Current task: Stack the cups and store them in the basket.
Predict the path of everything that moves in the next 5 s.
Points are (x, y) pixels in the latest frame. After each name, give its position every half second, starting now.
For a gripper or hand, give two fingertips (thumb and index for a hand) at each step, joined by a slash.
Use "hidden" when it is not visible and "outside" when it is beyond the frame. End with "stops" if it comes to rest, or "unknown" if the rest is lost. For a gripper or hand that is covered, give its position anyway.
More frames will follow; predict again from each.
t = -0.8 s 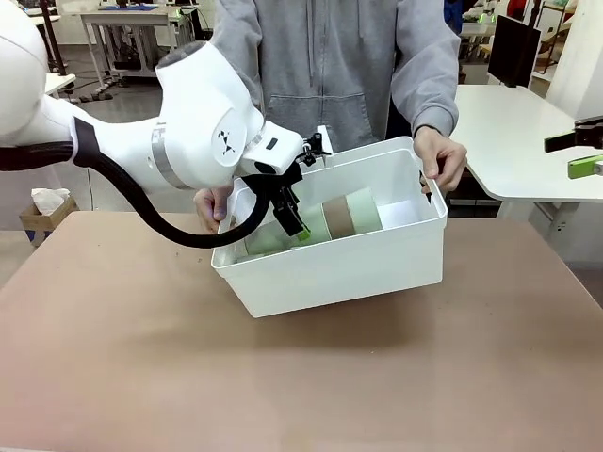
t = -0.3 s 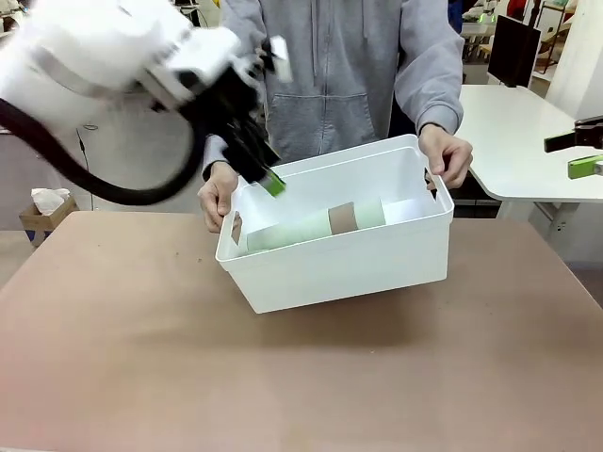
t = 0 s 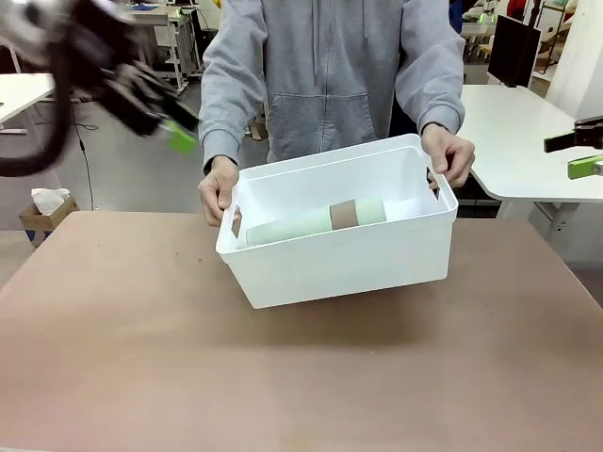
white plastic basket: (337, 222) (333, 205) (333, 199) (333, 193) (333, 176) (333, 151) (340, 130) (378, 118) (416, 107) (454, 93) (487, 83)
stack of green and brown cups: (318, 228) (306, 206) (307, 201) (308, 195) (311, 177) (315, 149) (327, 125) (368, 114) (409, 104) hidden hidden
hand on the left: (224, 205)/(222, 221) (218, 156)/(216, 173) (218, 153)/(216, 170) (218, 149)/(216, 166) (227, 136)/(224, 152) (240, 116)/(239, 132) (262, 100)/(263, 114) (321, 97)/(324, 111) (380, 95)/(384, 107) (449, 87)/(450, 97) (509, 81)/(506, 89)
hand on the right: (441, 169)/(449, 179) (445, 176)/(450, 186) (444, 166)/(450, 177) (443, 156)/(450, 168) (433, 139)/(440, 150) (417, 117)/(424, 127) (408, 97)/(415, 104) (425, 81)/(435, 86) (443, 65)/(456, 68) (454, 53)/(467, 55) (464, 47)/(476, 47)
robot's left gripper: (205, 154)/(212, 131) (37, 115)/(66, 97) (37, 118)/(65, 100) stops

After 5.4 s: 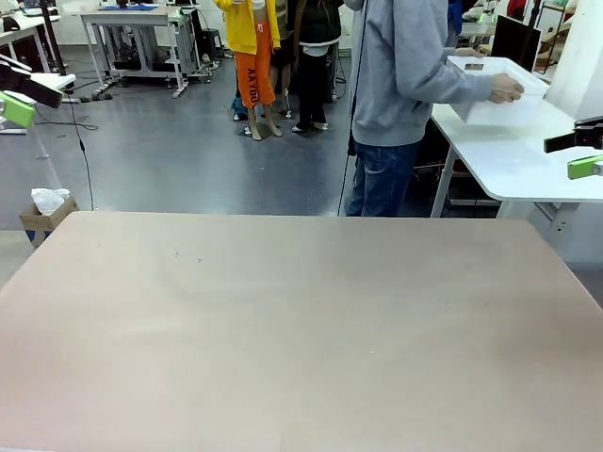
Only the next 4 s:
white plastic basket: (497, 91) (516, 105) (519, 111) stops
hand on the left: (522, 89)/(519, 97) (544, 100)/(542, 108) (549, 105)/(547, 114) (519, 111)/(516, 119) (488, 116)/(485, 124) (451, 136)/(446, 143) (409, 165)/(403, 171) (397, 167)/(393, 173) (399, 174)/(395, 181)
hand on the right: (473, 56)/(484, 56) (491, 71)/(502, 71) (496, 77)/(507, 77) outside outside outside outside outside outside

